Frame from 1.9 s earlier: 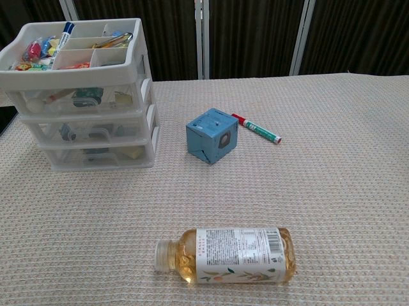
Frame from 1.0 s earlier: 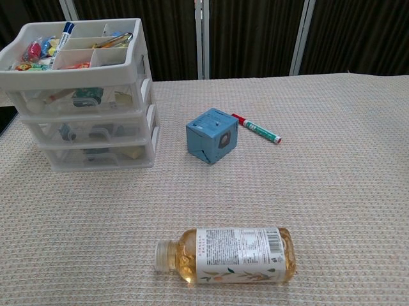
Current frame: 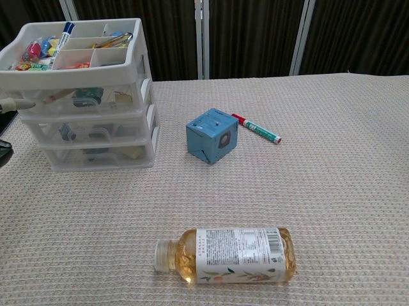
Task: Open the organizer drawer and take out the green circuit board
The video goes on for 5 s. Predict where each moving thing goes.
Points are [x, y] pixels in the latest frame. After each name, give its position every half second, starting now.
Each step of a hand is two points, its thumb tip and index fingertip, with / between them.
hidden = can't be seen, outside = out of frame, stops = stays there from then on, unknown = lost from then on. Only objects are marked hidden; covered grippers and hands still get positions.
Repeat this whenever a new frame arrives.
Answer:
green circuit board: [88, 96] [88, 96] [88, 96] [90, 96] [92, 96] [92, 98] [91, 101] [88, 106] [85, 110] stops
clear plastic drawer: [83, 97] [83, 97] [83, 97] [84, 96] [86, 96] [85, 98] [84, 100] [81, 105] [78, 109] stops
white ball: [35, 105] [35, 105] [35, 105] [36, 105] [39, 106] [37, 109] [34, 113] [28, 120] [24, 124] stops
short wooden pencil: [60, 94] [60, 94] [60, 94] [61, 94] [64, 94] [63, 96] [60, 100] [57, 105] [54, 108] stops
yellow binder clip: [124, 96] [124, 96] [124, 96] [125, 95] [128, 95] [130, 96] [130, 98] [127, 103] [126, 107] stops
five-fingered robot hand: [12, 150]/[35, 104] [59, 143]/[77, 103] [75, 145]/[89, 107] [86, 145]/[99, 110] [91, 146]/[104, 111] [92, 149]/[106, 112] [89, 152]/[106, 114] [81, 158]/[101, 119] [69, 166]/[92, 124] [51, 180]/[80, 128] [10, 150]/[40, 90]

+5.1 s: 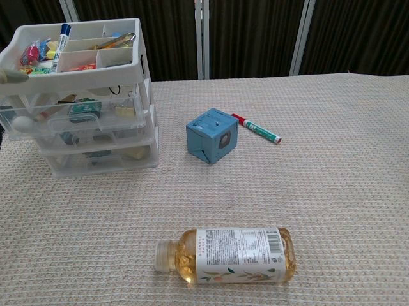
green circuit board: [85, 111] [85, 111] [85, 111] [85, 114] [84, 123] [82, 132] [80, 135] stops
clear plastic drawer: [78, 110] [78, 110] [78, 110] [78, 114] [76, 123] [74, 132] [72, 135] stops
white ball: [23, 124] [23, 124] [23, 124] [23, 130] [19, 143] [12, 154] [10, 158] stops
short wooden pencil: [54, 109] [54, 109] [54, 109] [53, 112] [50, 122] [46, 131] [45, 134] [51, 135] [61, 134] stops
yellow binder clip: [125, 108] [125, 108] [125, 108] [128, 110] [129, 119] [129, 129] [127, 133] stops
five-fingered robot hand: [0, 139]/[29, 78] [0, 133]/[19, 84] [10, 133]/[36, 105] [15, 138]/[43, 117] [12, 151]/[43, 132] [4, 162]/[36, 143] [0, 150]/[21, 118] outside [0, 105]/[14, 62] [40, 118]/[69, 82] [53, 139]/[83, 110]

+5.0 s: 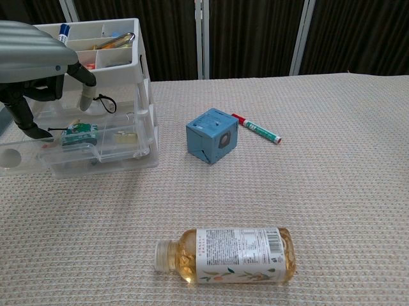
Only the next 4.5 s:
green circuit board: [80, 135] [80, 135] [81, 136] [88, 132] [91, 121] [73, 101] [40, 82] hidden hidden hidden
five-fingered robot hand: [53, 139]/[83, 110] [58, 143]/[93, 114] [62, 146]/[96, 124] [68, 140]/[94, 125] [70, 127]/[94, 115] [51, 108]/[77, 94] [15, 90]/[44, 71] outside outside outside

